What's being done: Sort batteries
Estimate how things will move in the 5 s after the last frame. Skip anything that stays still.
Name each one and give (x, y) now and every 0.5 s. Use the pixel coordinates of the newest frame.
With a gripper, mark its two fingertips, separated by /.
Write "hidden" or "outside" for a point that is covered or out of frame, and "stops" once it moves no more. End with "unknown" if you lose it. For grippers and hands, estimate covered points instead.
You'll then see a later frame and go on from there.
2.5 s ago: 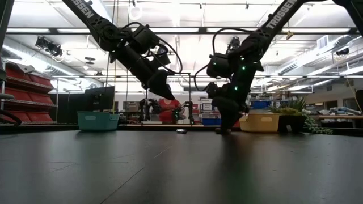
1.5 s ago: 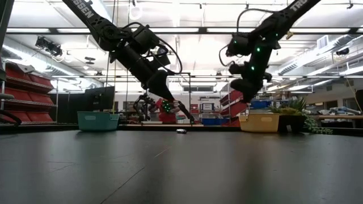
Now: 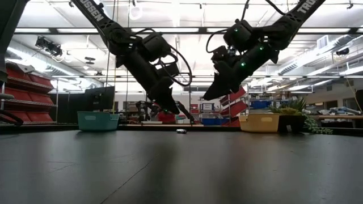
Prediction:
black and silver battery: (181, 131) (181, 131) (181, 131) (181, 131) (174, 132) (145, 134) (120, 136) (93, 136) (75, 136) stops
left gripper: (176, 114)/(179, 113) (174, 113)/(182, 111) (177, 119)/(187, 117) (181, 126)/(190, 125) (174, 129)/(180, 128) (147, 120)/(152, 119) (119, 129)/(125, 127) (98, 135)/(107, 133) (88, 133)/(94, 132) (85, 120)/(95, 120) (80, 128)/(99, 131)
right gripper: (202, 98)/(205, 100) (211, 93)/(213, 95) (216, 89)/(217, 91) (218, 86)/(219, 88) (219, 88)/(220, 91) (221, 96)/(222, 98) (221, 91)/(222, 93) (221, 90)/(222, 93) (221, 90)/(222, 93) (220, 87)/(221, 90) (220, 81)/(220, 83)

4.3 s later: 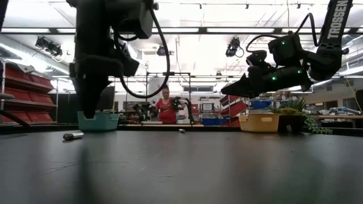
black and silver battery: (73, 136) (74, 136) (79, 137) (87, 136) (95, 136) (99, 135) (99, 135) (98, 136) (107, 134) (111, 122) (108, 100)
left gripper: (88, 119)/(91, 118) (81, 122)/(102, 124) (78, 137)/(94, 141) (91, 126)/(102, 128) (103, 115)/(110, 115) (105, 119)/(111, 120) (99, 134)/(107, 137) (102, 137)/(107, 139) (112, 135)/(116, 136) (115, 124)/(120, 124) (111, 101)/(114, 101)
right gripper: (221, 90)/(222, 93) (220, 82)/(221, 84) (220, 78)/(220, 81) (220, 78)/(220, 81) (220, 79)/(220, 82) (220, 80)/(220, 83) (220, 82)/(221, 85) stops

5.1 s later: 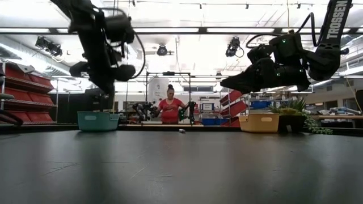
silver battery: (182, 131) (182, 131) (182, 131) (182, 131) (182, 131) (184, 131) (190, 131) (204, 131) (218, 131) (227, 130) (243, 131)
left gripper: (109, 96)/(113, 96) (132, 102)/(139, 101) (155, 108)/(166, 105) (180, 122)/(190, 121) (177, 128)/(188, 127) (177, 128)/(184, 128) (176, 119)/(180, 118) (185, 108)/(190, 107) (185, 96)/(190, 97) (184, 90)/(187, 90) (187, 96)/(189, 96)
right gripper: (220, 83)/(221, 85) (220, 83)/(221, 86) (220, 84)/(221, 87) (224, 87)/(225, 90) (225, 84)/(226, 87) (225, 82)/(226, 85) (225, 82)/(226, 85) (223, 92)/(225, 95) (215, 112)/(218, 114) (222, 127)/(226, 128) (232, 116)/(236, 117)

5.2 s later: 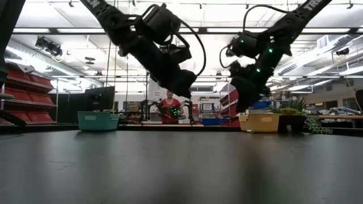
silver battery: (250, 131) (250, 131) (250, 131) (250, 131) (250, 131) (250, 131) (244, 131) (231, 128) (216, 118) (204, 106) (197, 98)
left gripper: (188, 99)/(191, 98) (191, 104)/(194, 103) (194, 104)/(197, 103) (196, 104)/(199, 103) (195, 105)/(198, 103) (194, 106)/(197, 104) (190, 111)/(193, 109) (185, 117)/(188, 114) (192, 113)/(194, 105) (195, 110)/(197, 101) (196, 109)/(198, 98)
right gripper: (236, 112)/(240, 112) (244, 122)/(252, 122) (246, 125)/(255, 125) (247, 133)/(255, 133) (248, 134)/(255, 133) (249, 134)/(253, 134) (243, 132)/(247, 133) (230, 129)/(233, 130) (216, 119)/(219, 120) (204, 106)/(206, 108) (196, 97)/(199, 100)

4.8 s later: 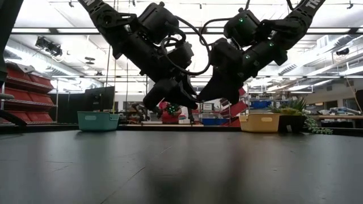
silver battery: (197, 99) (196, 97) (175, 115) (125, 100) hidden hidden hidden hidden hidden hidden hidden
left gripper: (196, 109)/(199, 98) (196, 108)/(197, 98) (178, 117)/(173, 108) (124, 102)/(124, 98) (95, 105)/(101, 104) (97, 103)/(104, 102) (109, 88)/(112, 86) (117, 76)/(118, 74) (116, 78)/(117, 76) stops
right gripper: (196, 98)/(199, 100) (195, 95)/(199, 99) (197, 95)/(201, 102) (201, 100)/(207, 104) (203, 100)/(210, 104) (215, 90)/(221, 95) (237, 76)/(240, 81) (254, 66)/(255, 71) (254, 68)/(255, 73) stops

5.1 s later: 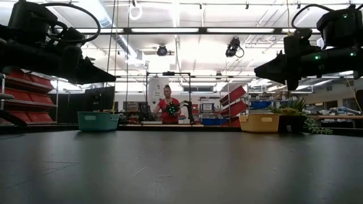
left gripper: (116, 80)/(116, 78) (116, 79)/(116, 77) (104, 101)/(105, 99) (102, 71)/(103, 69) (102, 67)/(102, 64) stops
right gripper: (254, 70)/(256, 75) (254, 70)/(256, 75) (254, 69)/(256, 75) (254, 69)/(256, 75) (254, 69)/(256, 75) (258, 58)/(259, 64) (265, 39)/(265, 45) (269, 43)/(269, 50) (276, 41)/(275, 47) (276, 50)/(276, 57) (277, 55)/(277, 62)

